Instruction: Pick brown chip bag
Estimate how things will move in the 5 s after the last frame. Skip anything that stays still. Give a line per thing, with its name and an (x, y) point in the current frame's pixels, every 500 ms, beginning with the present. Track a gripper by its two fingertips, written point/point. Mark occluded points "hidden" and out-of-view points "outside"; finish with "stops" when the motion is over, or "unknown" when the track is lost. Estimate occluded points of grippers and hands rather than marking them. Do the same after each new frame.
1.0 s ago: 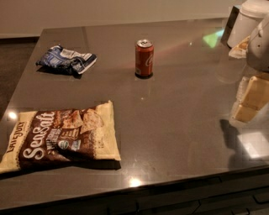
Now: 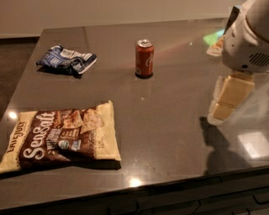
brown chip bag: (63, 137) (63, 137) (63, 137) (63, 137) (63, 137) (63, 137) (63, 137) (63, 137) (63, 139) (69, 140) (71, 131)
robot gripper: (214, 122)/(209, 52) (170, 126)/(166, 62) (143, 137)/(140, 74) (119, 151)/(118, 88) (100, 164)/(100, 101) (91, 165)/(93, 106) (90, 164)/(91, 112) (93, 161)/(94, 117) (97, 153)/(97, 131) (103, 137)/(102, 124) (110, 119)/(108, 109)

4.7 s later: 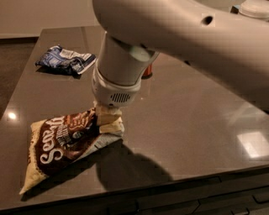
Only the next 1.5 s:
brown chip bag: (71, 140) (71, 126) (71, 103) (72, 84)
robot gripper: (105, 131)/(103, 121) (113, 112)/(111, 103) (120, 91)/(118, 82) (125, 76)/(123, 68)

